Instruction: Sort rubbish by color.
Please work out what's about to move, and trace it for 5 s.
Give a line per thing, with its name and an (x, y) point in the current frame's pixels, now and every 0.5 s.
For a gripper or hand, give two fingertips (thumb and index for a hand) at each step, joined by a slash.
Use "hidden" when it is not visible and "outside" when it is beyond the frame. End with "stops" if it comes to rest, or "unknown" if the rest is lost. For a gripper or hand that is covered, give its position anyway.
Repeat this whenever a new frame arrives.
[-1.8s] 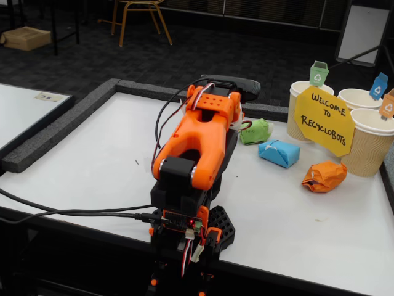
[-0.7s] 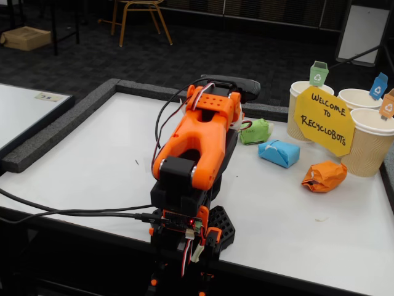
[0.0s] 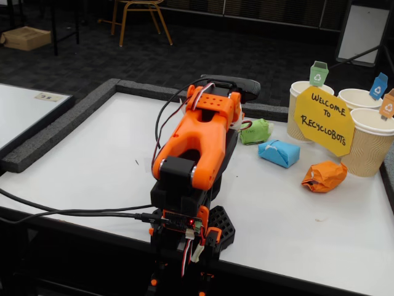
gripper: (224, 158)/(224, 157) (223, 157)/(223, 157) (221, 157)/(221, 157) (221, 157)/(221, 157) (221, 157)/(221, 157) (220, 157)/(220, 156) (227, 133)/(228, 129) (239, 101)/(241, 97) (252, 103)/(254, 99) (265, 103)/(267, 99) (273, 77)/(276, 73)

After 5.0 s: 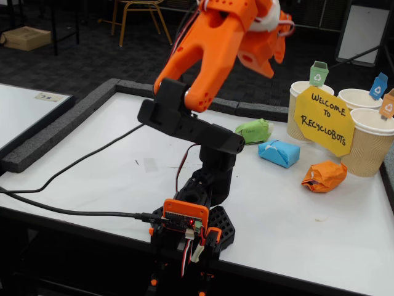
gripper: (273, 77)/(276, 73) (276, 49)/(280, 43) (284, 45)/(287, 38) (289, 46)/(293, 39) (303, 99)/(307, 94) (302, 143)/(302, 141) (322, 169)/(320, 166) (335, 176)/(328, 169) (343, 177)/(331, 166) (339, 188)/(329, 177) (339, 181)/(337, 180)

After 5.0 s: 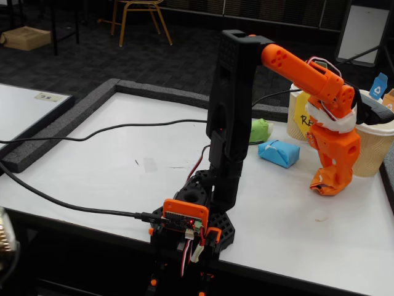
orange crumpled paper: (331, 180) (324, 163) (347, 111) (379, 93) (385, 94) hidden hidden hidden hidden hidden hidden
human hand: outside outside outside (9, 52)/(2, 46) (30, 52)/(18, 49) (34, 54)/(20, 51) (32, 55)/(18, 52) outside outside outside outside
gripper: (339, 181)/(337, 180) (333, 164)/(331, 162) (353, 109)/(351, 107) (393, 85)/(391, 83) outside/(392, 87) outside/(387, 81) outside/(386, 83) (372, 79)/(372, 79) (317, 81)/(317, 81) (301, 79)/(301, 79) (278, 76)/(278, 76)

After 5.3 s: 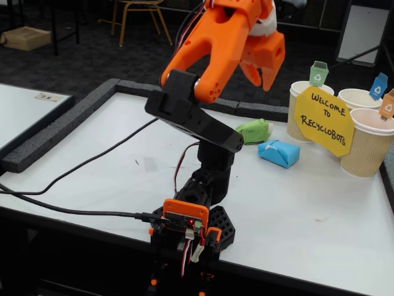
blue paper parcel: (280, 153) (280, 153) (280, 153) (280, 153) (280, 153) (280, 153) (280, 153) (280, 153) (280, 153) (279, 154) (284, 134)
gripper: (266, 91)/(266, 91) (279, 88)/(279, 88) (305, 93)/(305, 93) (305, 92)/(305, 91) (293, 124)/(293, 124) (291, 129)/(291, 128) (289, 128)/(289, 127) (282, 133)/(295, 125) (276, 149)/(288, 143) (276, 158)/(285, 153) (283, 147)/(285, 145)

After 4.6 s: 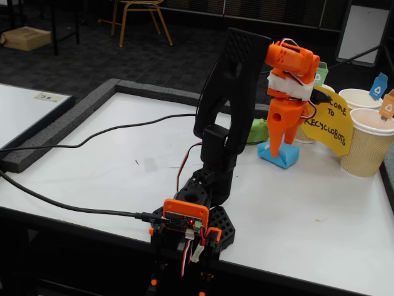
blue paper parcel: (279, 154) (285, 129) (291, 104) (298, 82) (307, 64) (315, 46) (332, 41) (361, 55) (372, 62) (366, 85) hidden
gripper: (277, 158)/(283, 154) (283, 145)/(285, 143) (290, 116)/(291, 115) (300, 64)/(302, 61) (308, 42)/(310, 39) (321, 36)/(320, 33) (335, 40)/(332, 38) (367, 53)/(364, 51) (379, 61)/(377, 59) (382, 61)/(371, 55) (380, 67)/(375, 65)

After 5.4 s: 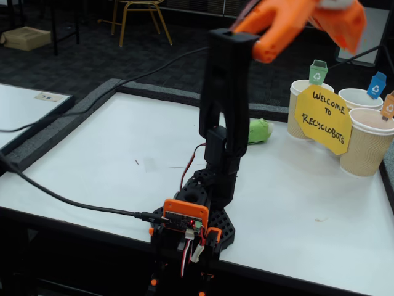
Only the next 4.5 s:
green crumpled paper: (254, 132) (254, 132) (254, 132) (254, 132) (254, 132) (254, 132) (254, 132) (254, 132) (256, 133) (266, 121)
gripper: (351, 51)/(351, 51) (313, 41)/(313, 41) (288, 59)/(288, 59) (257, 83)/(257, 83) (249, 88)/(249, 88) (258, 108)/(258, 108) (270, 105)/(270, 105) (263, 123)/(258, 120) (257, 143)/(248, 138) (265, 128)/(263, 127)

